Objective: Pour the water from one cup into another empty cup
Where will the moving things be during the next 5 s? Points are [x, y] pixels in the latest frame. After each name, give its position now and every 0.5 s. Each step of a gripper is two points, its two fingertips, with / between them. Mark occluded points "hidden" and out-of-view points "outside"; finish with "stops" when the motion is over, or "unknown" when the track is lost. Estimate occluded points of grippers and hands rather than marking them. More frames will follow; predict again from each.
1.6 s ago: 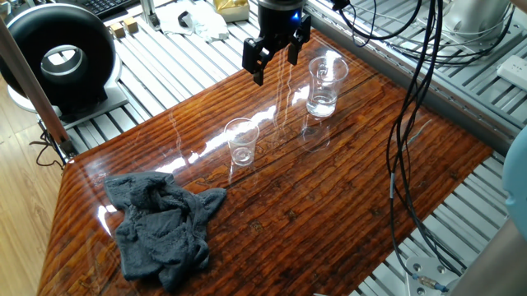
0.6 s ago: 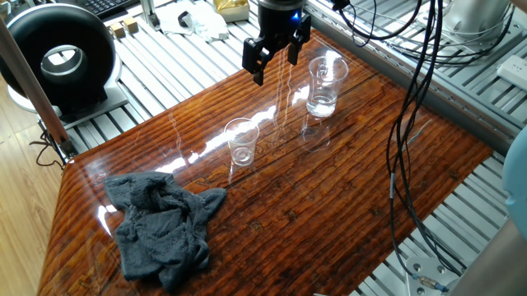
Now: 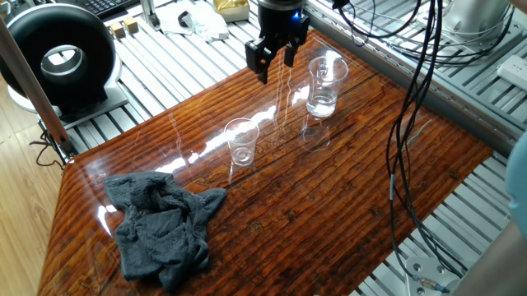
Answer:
gripper: [275, 76]/[275, 76] [276, 65]/[276, 65] [280, 63]/[280, 63] [275, 79]/[275, 79] [272, 85]/[272, 85] [279, 80]/[279, 80] [281, 81]/[281, 81] [280, 85]/[280, 85] [287, 68]/[287, 67] [308, 52]/[309, 51] [322, 52]/[324, 43]

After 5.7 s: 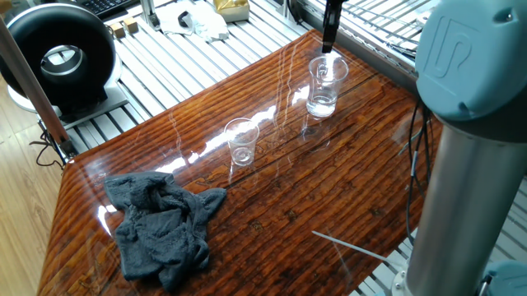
clear handled cup with water: [325, 87] [325, 87] [325, 87] [325, 87] [325, 87] [325, 87] [323, 86] [322, 84] [324, 80] [326, 68] [318, 64]
gripper: [324, 55]/[326, 45] [325, 59]/[326, 52] [326, 60]/[327, 54] [325, 62]/[325, 57] [324, 64]/[324, 59] [322, 64]/[323, 60] [322, 63]/[322, 62] [323, 61]/[323, 61] [325, 57]/[325, 57] [326, 45]/[326, 45] [318, 42]/[318, 42]

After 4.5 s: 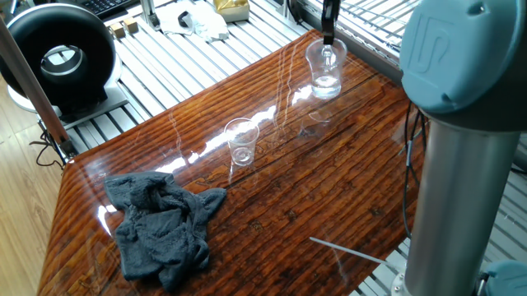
clear handled cup with water: [326, 68] [318, 64] [310, 65] [305, 66] [300, 67] [297, 67] [297, 63] [285, 67] [263, 76] [271, 76] [275, 76]
gripper: [326, 46]/[326, 45] [318, 42]/[319, 42] [310, 43]/[311, 43] [304, 47]/[304, 46] [301, 48]/[301, 47] [300, 45]/[300, 45] [301, 41]/[301, 41] [286, 44]/[287, 43] [267, 55]/[268, 55] [270, 57]/[271, 57] [277, 53]/[277, 53]

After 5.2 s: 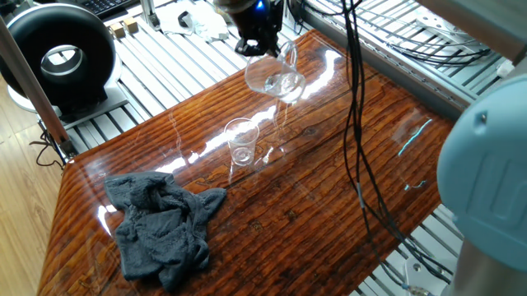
clear handled cup with water: [276, 76] [272, 83] [268, 89] [267, 92] stops
gripper: [274, 57]/[275, 57] [270, 65]/[270, 65] [267, 71]/[267, 71] [268, 73]/[268, 73] [269, 74]/[270, 74] [268, 77]/[268, 76] [268, 76]/[268, 75] [267, 76]/[267, 75] [267, 71]/[267, 70] [266, 71]/[266, 70] [263, 71]/[263, 71]

